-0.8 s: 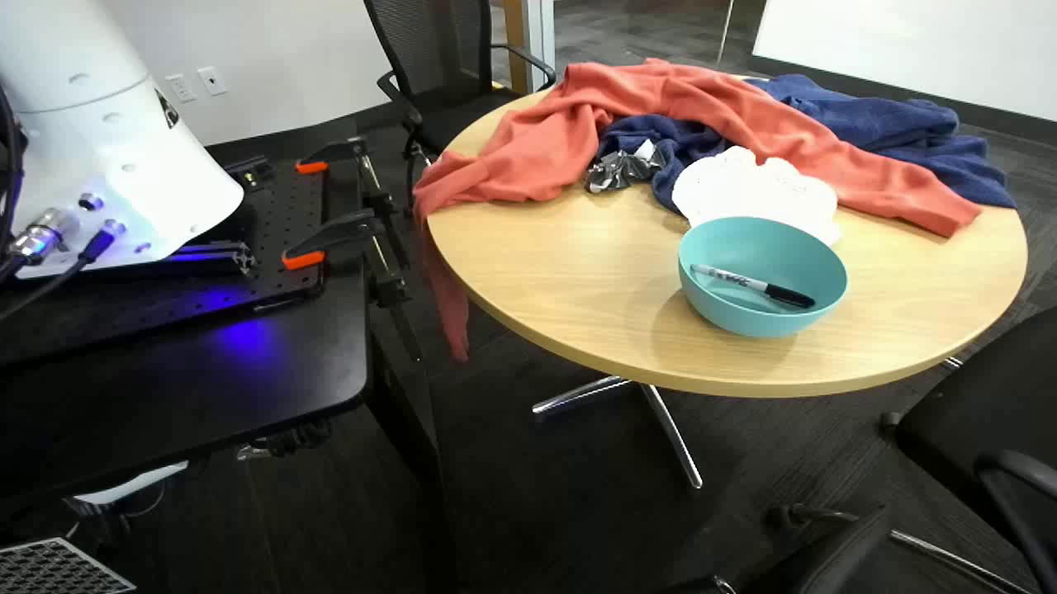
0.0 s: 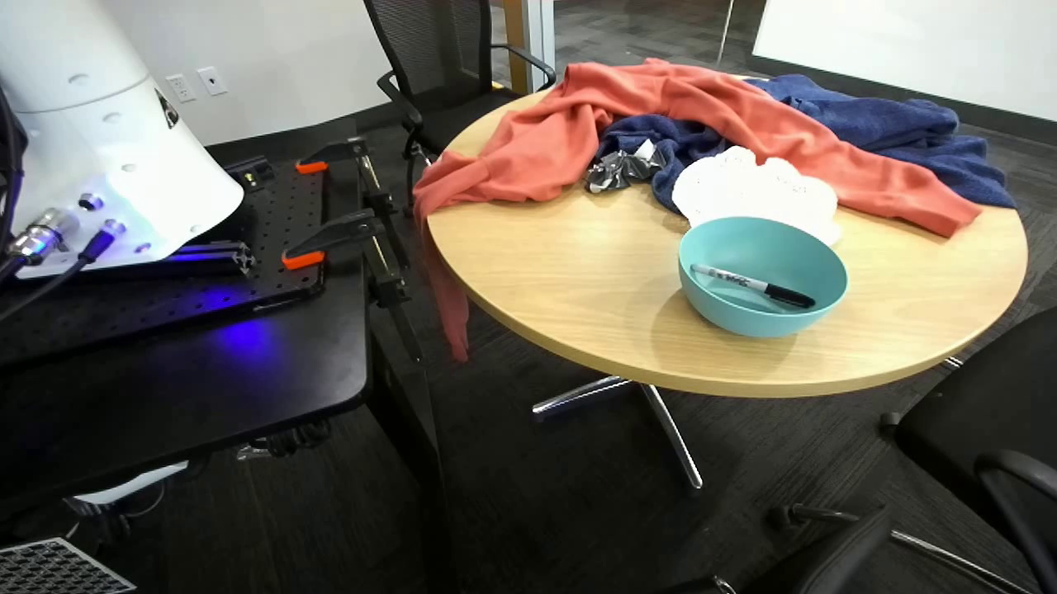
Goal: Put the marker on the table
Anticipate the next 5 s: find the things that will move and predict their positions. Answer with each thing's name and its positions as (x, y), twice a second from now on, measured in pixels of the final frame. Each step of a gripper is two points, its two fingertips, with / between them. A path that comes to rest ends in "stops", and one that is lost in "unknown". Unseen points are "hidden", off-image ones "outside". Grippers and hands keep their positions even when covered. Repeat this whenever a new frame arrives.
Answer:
grey marker with black cap: (753, 285) (753, 285) (753, 285) (753, 285) (753, 285) (753, 285) (753, 285) (753, 285) (753, 285) (753, 285) (737, 250)
gripper: outside outside (681, 18)/outside (690, 147)/(693, 108) (695, 165)/(698, 125) (732, 198)/(738, 153) (742, 256)/(753, 211) (746, 293)/(758, 247) (751, 312)/(762, 266) (751, 319)/(759, 287) (774, 293)/(776, 286)

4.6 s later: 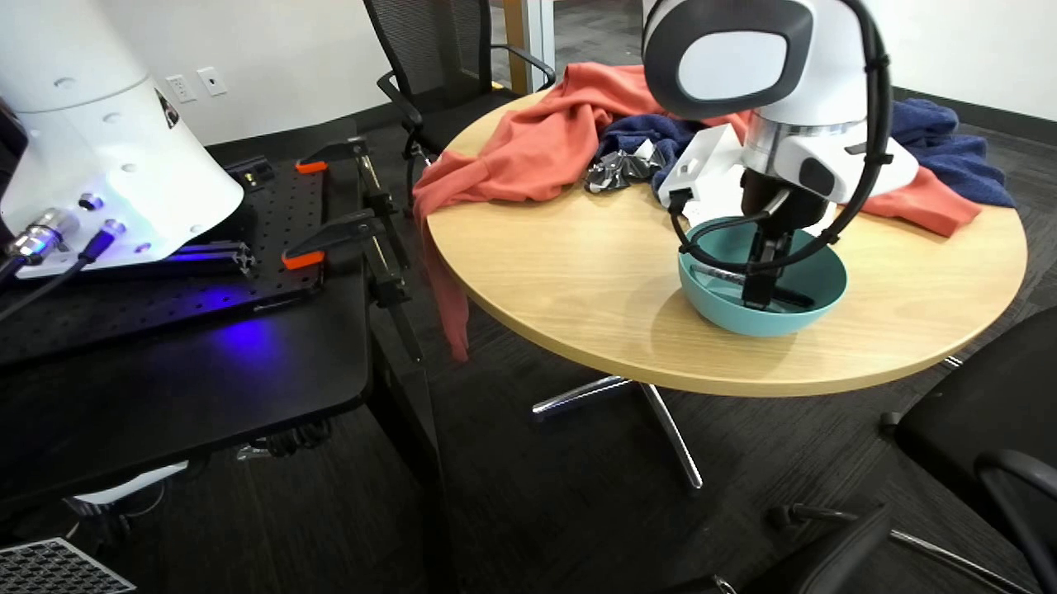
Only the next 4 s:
grey marker with black cap: (753, 285) (733, 241) (713, 196) (682, 160) (608, 159) (579, 169) (578, 210) (579, 222) (580, 221)
gripper: (752, 317)/(759, 290) (781, 285)/(783, 278) (789, 204)/(791, 197) (687, 167)/(690, 161) (606, 166)/(609, 161) (586, 175)/(589, 171) (584, 191)/(592, 182) (585, 189)/(604, 166) (585, 187)/(605, 163)

